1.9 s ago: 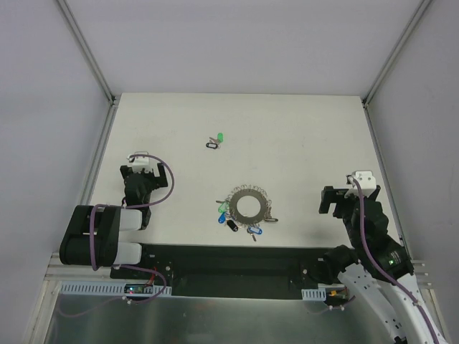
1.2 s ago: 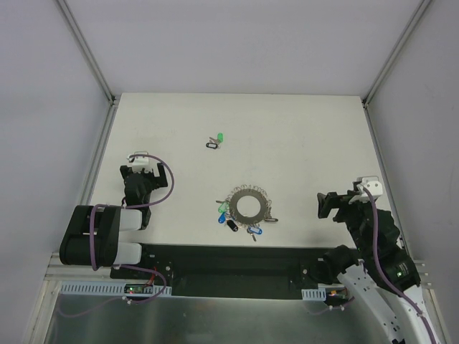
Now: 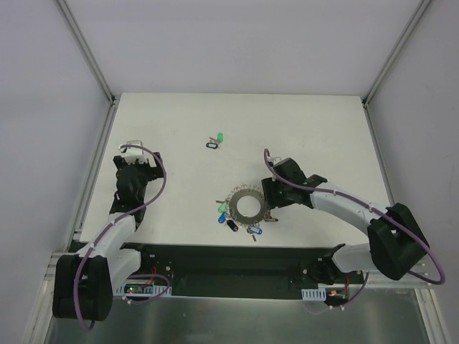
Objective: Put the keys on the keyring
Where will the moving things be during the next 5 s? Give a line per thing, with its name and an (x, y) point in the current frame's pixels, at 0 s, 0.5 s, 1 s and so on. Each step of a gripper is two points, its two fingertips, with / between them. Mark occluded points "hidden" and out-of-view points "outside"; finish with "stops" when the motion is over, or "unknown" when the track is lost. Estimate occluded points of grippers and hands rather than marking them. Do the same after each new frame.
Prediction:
large metal keyring with tagged keys: (246, 209) (245, 209) (237, 207) (233, 206) (233, 206) (233, 206) (234, 202) (231, 192) (232, 197) (230, 202) (230, 205)
robot's left gripper: (135, 159)/(160, 158) (137, 151)/(164, 152) (157, 154)/(182, 161) (163, 153)/(187, 162) (164, 155)/(188, 164) (166, 155)/(190, 165) (179, 154)/(199, 169) (196, 160)/(208, 182) (214, 168)/(219, 189) (224, 182)/(224, 187) (229, 189)/(229, 190)
robot's right gripper: (265, 205)/(277, 202) (260, 207)/(267, 205) (239, 188)/(245, 186) (259, 201)/(266, 199) (254, 204)/(260, 202) (255, 204)/(256, 203) (252, 191)/(252, 191) (241, 179)/(241, 179) (232, 184)/(232, 184) (230, 189)/(230, 189) (229, 191)/(229, 191)

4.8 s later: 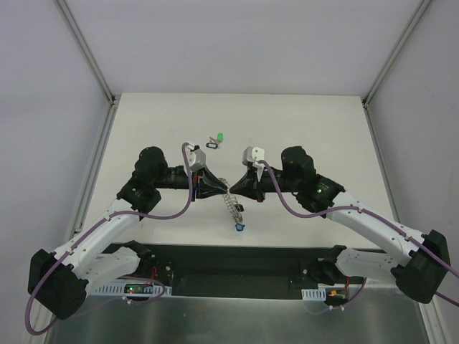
large metal keyring with tagged keys: (232, 204) (225, 207) (229, 205) (225, 206) (202, 202) (212, 202) (219, 202) (225, 201) stops
robot's left gripper: (228, 187)/(228, 190) (230, 190)/(230, 191) (229, 192)/(229, 192) (223, 190)/(223, 190) (202, 183)/(202, 183) (228, 188)/(228, 189) (246, 198)/(246, 198) (250, 190)/(253, 195) (216, 164)/(230, 175) (210, 153)/(221, 156) (217, 143)/(224, 144)
robot's right gripper: (230, 190)/(230, 190) (230, 192)/(230, 192) (230, 191)/(231, 187) (244, 189)/(252, 177) (249, 186)/(258, 175) (258, 187)/(269, 178) (278, 191)/(291, 185) (281, 194)/(295, 189) (271, 197)/(284, 191) (263, 193)/(275, 187) (265, 192)/(277, 186)

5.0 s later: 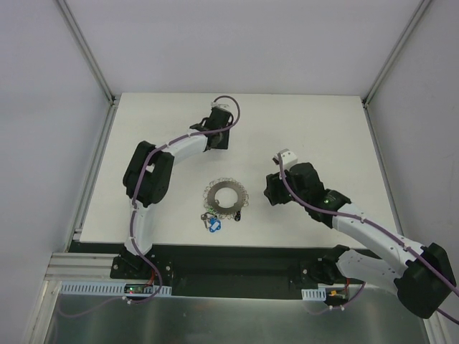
key with black tag: hidden hidden hidden hidden (214, 151) hidden (285, 201) stops
robot's left gripper: (217, 143)/(225, 144) (216, 142)/(224, 143) (216, 141)/(223, 142) (216, 145)/(220, 145) (219, 147)/(220, 147) (253, 167)/(254, 167) (280, 187)/(281, 189) (250, 164)/(262, 175) (182, 143)/(208, 150) (167, 151)/(193, 160) (165, 150)/(192, 160)
robot's right gripper: (265, 192)/(277, 186) (267, 193)/(280, 187) (269, 194)/(282, 188) (270, 194)/(282, 188) (270, 193)/(282, 188) (282, 187)/(296, 183) (296, 189)/(310, 187) (286, 195)/(300, 190) (258, 201)/(264, 196) (247, 199)/(250, 196) (246, 199)/(249, 196)

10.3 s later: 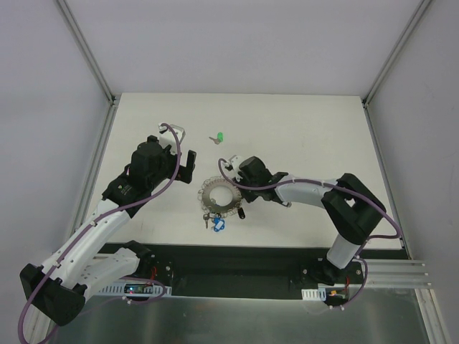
large metal keyring with tagged keys: (221, 200) (223, 197) (227, 193) (227, 191) (226, 192) (225, 194) (222, 199) (224, 190) (213, 194) (212, 200) (213, 203)
robot's left gripper: (169, 153)/(195, 164) (169, 152)/(195, 164) (177, 155)/(201, 168) (199, 172)/(216, 186) (216, 179)/(224, 194) (228, 177)/(231, 185) (231, 182)/(231, 182) (228, 177)/(228, 177) (213, 177)/(213, 177) (208, 183)/(208, 184) (214, 194)/(215, 194)
robot's right gripper: (243, 194)/(243, 194) (245, 185)/(245, 185) (244, 176)/(244, 176) (239, 175)/(239, 175) (233, 178)/(233, 178) (231, 181)/(231, 181) (231, 180)/(231, 180) (241, 173)/(250, 163) (243, 177)/(259, 163) (233, 181)/(245, 167) (222, 189)/(225, 181)

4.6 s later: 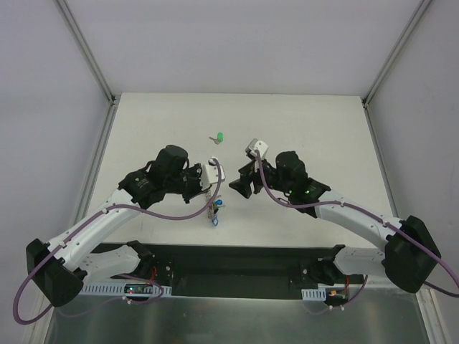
large metal keyring with tagged keys: (212, 202) (213, 203) (215, 204) (216, 206) (216, 206) (218, 205) (220, 205) (222, 204) stops
robot's left gripper: (210, 189)/(210, 190) (215, 194)/(215, 194) (216, 194)/(216, 194) (216, 194)/(216, 194) (216, 192)/(216, 195) (210, 185)/(215, 196) (210, 185)/(214, 194) (216, 187)/(217, 193) (219, 192)/(219, 194) stops
robot's right gripper: (229, 184)/(238, 171) (219, 192)/(221, 185) (215, 195)/(216, 189) (214, 196)/(214, 193) (215, 195)/(215, 195) (217, 194)/(217, 194) (220, 193)/(220, 193) (223, 193)/(223, 193) stops

